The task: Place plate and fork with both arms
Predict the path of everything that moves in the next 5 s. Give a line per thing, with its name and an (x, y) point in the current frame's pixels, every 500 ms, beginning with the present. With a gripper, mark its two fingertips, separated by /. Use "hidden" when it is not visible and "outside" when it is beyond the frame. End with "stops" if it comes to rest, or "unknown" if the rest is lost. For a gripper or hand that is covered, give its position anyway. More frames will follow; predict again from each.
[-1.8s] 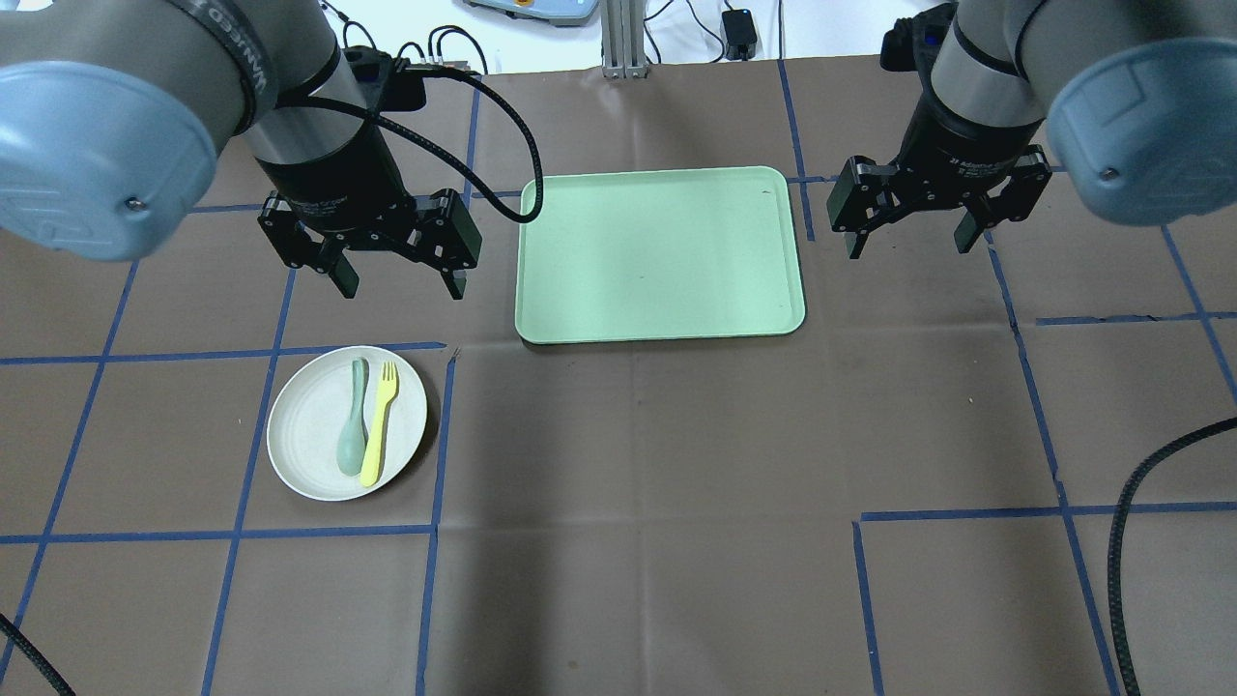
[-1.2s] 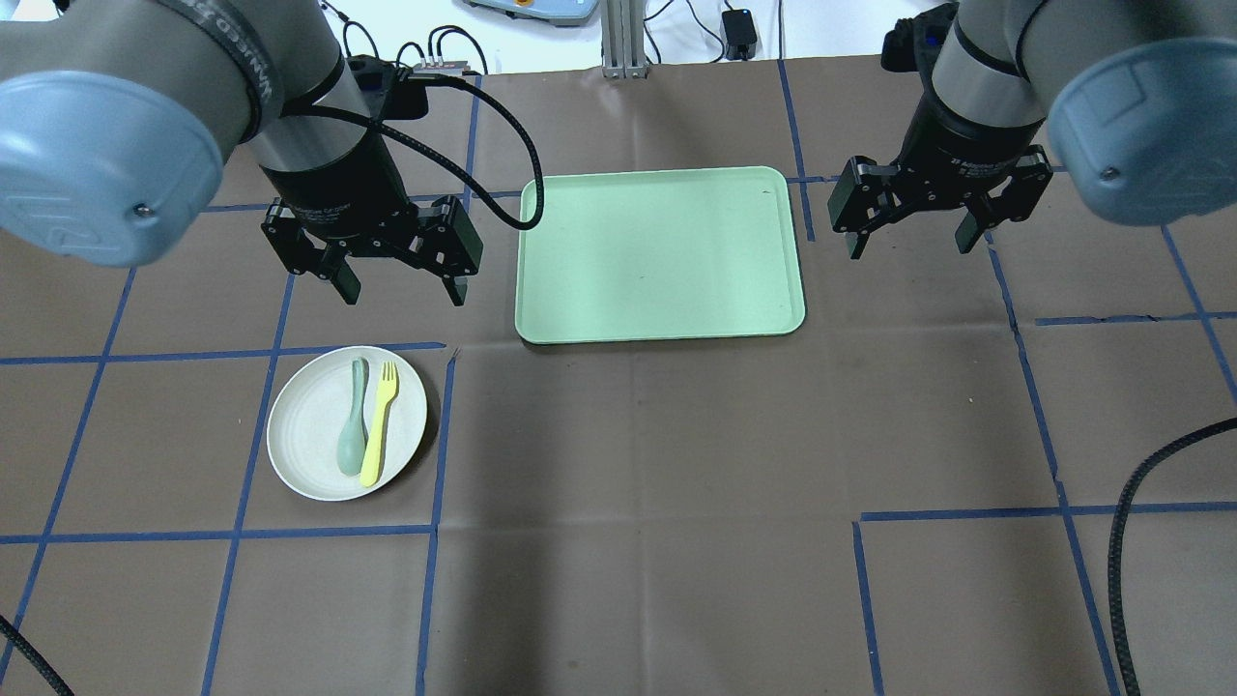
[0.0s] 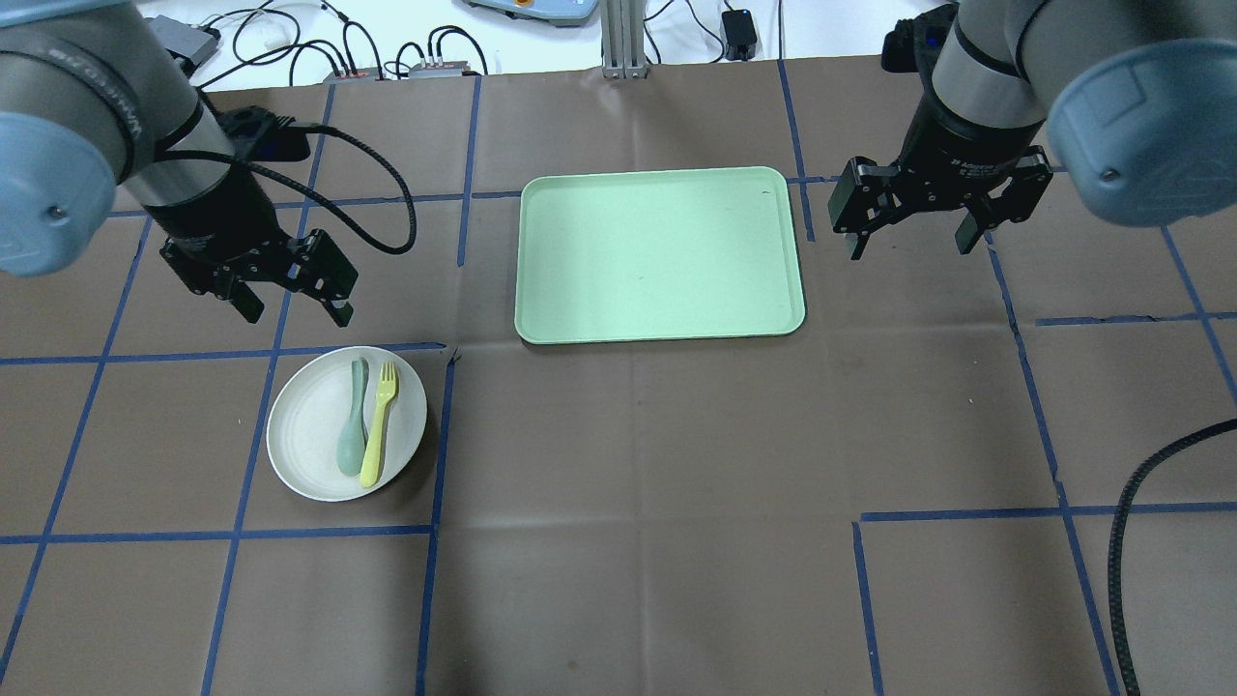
white round plate: (346, 421) (346, 421) (346, 421) (346, 421) (346, 421) (346, 421) (349, 421) (360, 415) (397, 385) (491, 335) (548, 298)
yellow plastic fork: (379, 423) (379, 423) (379, 423) (379, 423) (379, 423) (379, 423) (381, 423) (391, 418) (428, 389) (520, 339) (575, 302)
pale green spoon: (354, 420) (354, 420) (354, 420) (354, 420) (354, 420) (354, 420) (356, 420) (366, 412) (403, 382) (495, 333) (551, 297)
robot's left gripper: (244, 325)/(324, 327) (205, 378)/(276, 380) (225, 414)/(287, 409) (241, 429)/(295, 421) (254, 436)/(300, 429) (265, 437)/(302, 430) (275, 441)/(303, 436) (288, 436)/(293, 435) (324, 395)/(328, 394) (425, 348)/(429, 347) (531, 273)/(535, 272)

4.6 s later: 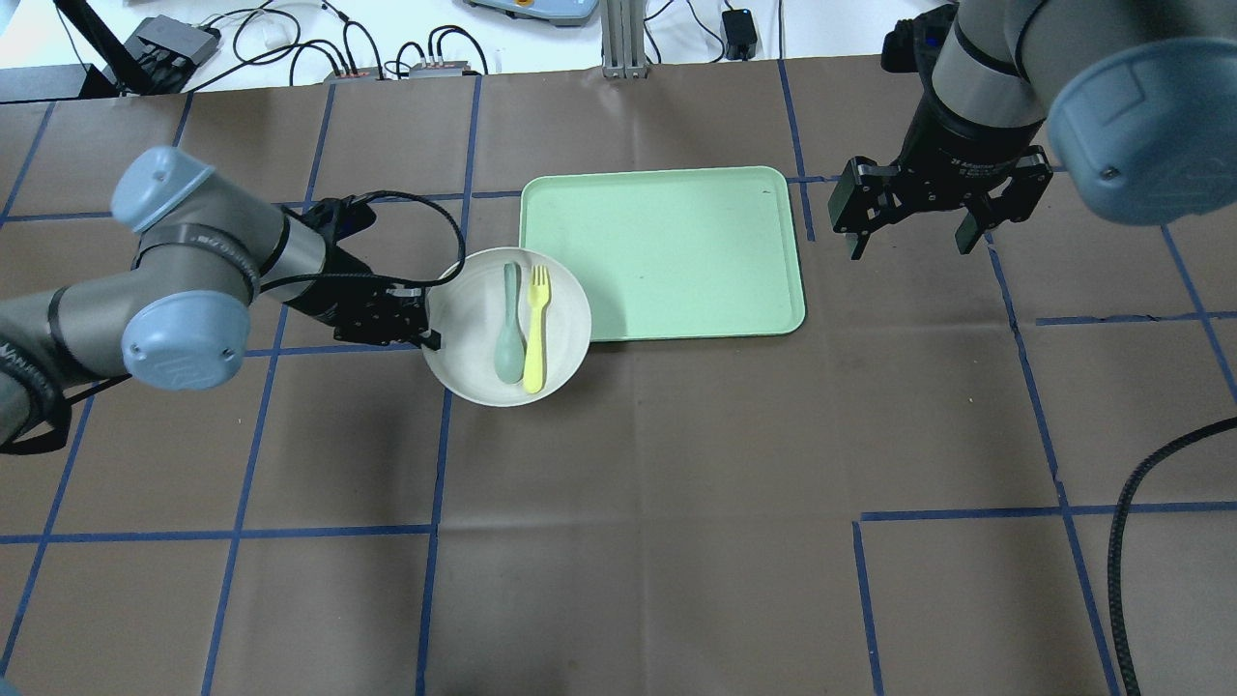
white round plate: (506, 327) (556, 292) (605, 257) (642, 229) (641, 231) stops
yellow plastic fork: (535, 331) (583, 297) (630, 262) (665, 233) stops
pale green spoon: (510, 325) (559, 291) (608, 258) (644, 230) (643, 233) stops
robot's left gripper: (442, 337)/(446, 335) (545, 263)/(549, 261) (572, 245)/(575, 244) (575, 244)/(577, 243) (573, 249)/(576, 247) (573, 256)/(576, 254) (537, 258)/(580, 238) (446, 236)/(519, 221) (340, 265)/(431, 267) (311, 304)/(407, 313) (306, 309)/(404, 318)
robot's right gripper: (858, 250)/(957, 245) (858, 250)/(957, 245) (858, 250)/(957, 245) (858, 251)/(957, 246) (857, 253)/(956, 248) (857, 254)/(956, 249) (857, 254)/(956, 248) (857, 255)/(956, 249) (855, 253)/(954, 248) (856, 248)/(955, 242) (812, 216)/(907, 210)

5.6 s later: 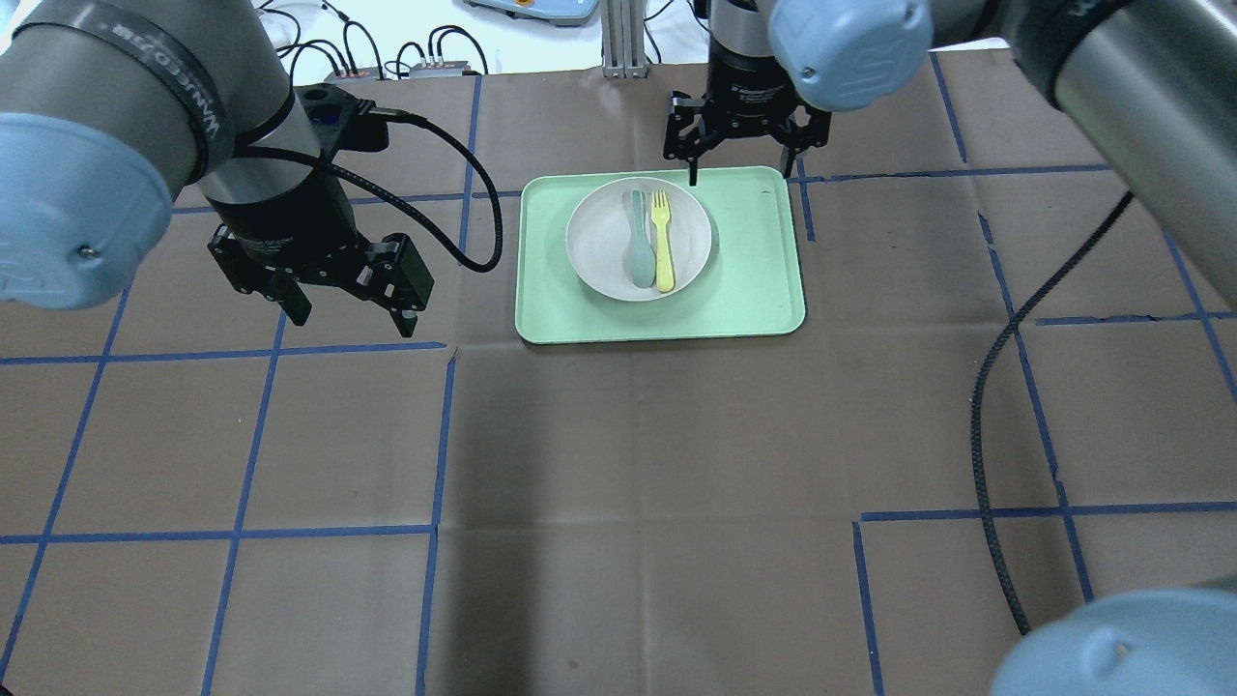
robot's left gripper: (309, 320)/(406, 329) (309, 324)/(406, 332) (310, 327)/(407, 335) (316, 328)/(412, 334) (322, 328)/(417, 334) (322, 327)/(418, 332) (326, 294)/(421, 299) (325, 281)/(420, 286) (303, 275)/(399, 276) (283, 264)/(378, 259) (290, 252)/(384, 246)
robot's right gripper: (677, 180)/(759, 173) (644, 201)/(713, 196) (650, 221)/(692, 218) (653, 241)/(690, 238) (653, 247)/(689, 245) (655, 248)/(690, 246) (654, 250)/(689, 248) (657, 250)/(692, 248) (663, 251)/(696, 249) (665, 247)/(690, 245) (667, 248)/(686, 247)

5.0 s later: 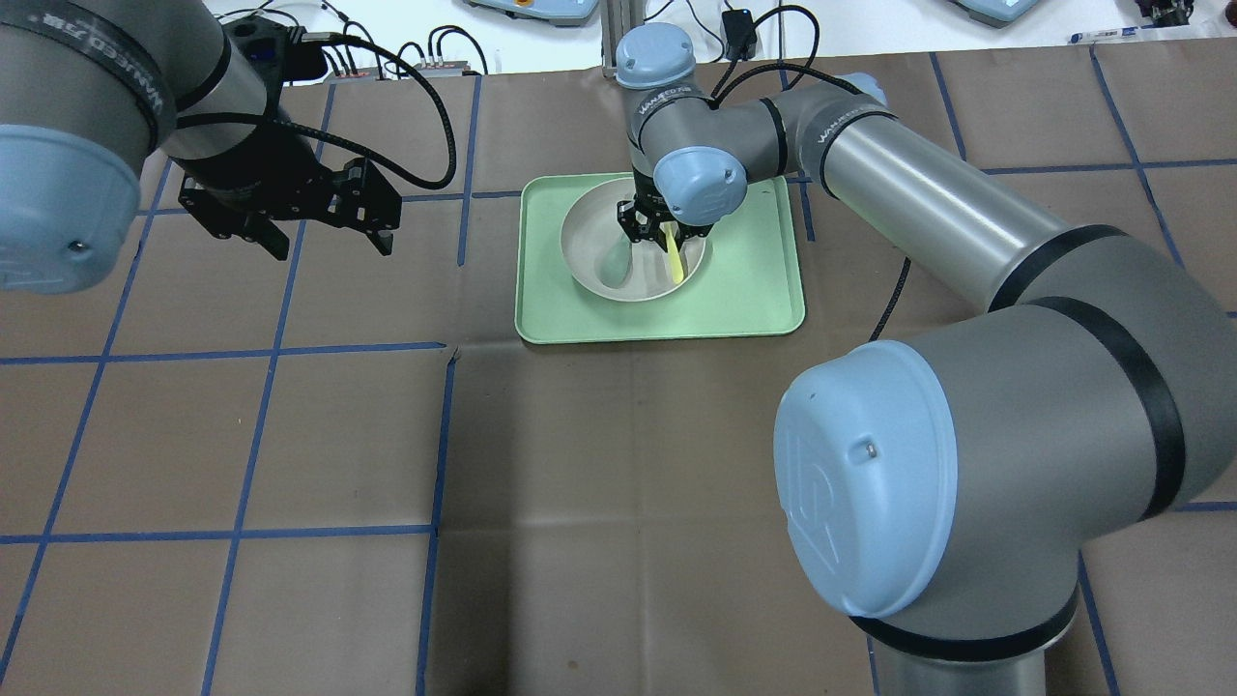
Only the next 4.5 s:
yellow plastic fork: (671, 236) (671, 227) (673, 214) (710, 206) (752, 206) (758, 234) stops
robot's left gripper: (290, 252)/(384, 246) (295, 255)/(390, 250) (296, 270)/(391, 265) (297, 273)/(391, 268) (297, 273)/(391, 269) (297, 273)/(391, 270) (297, 274)/(392, 271) (298, 274)/(392, 271) (298, 277)/(392, 274) (299, 284)/(393, 281)
robot's right gripper: (667, 248)/(686, 247) (673, 239)/(678, 239) (673, 221)/(679, 221) (709, 212)/(715, 212) (755, 223)/(761, 222) (755, 236)/(763, 235) (735, 218)/(794, 211) (770, 178)/(844, 166) (833, 188)/(922, 174) (855, 253)/(954, 238)

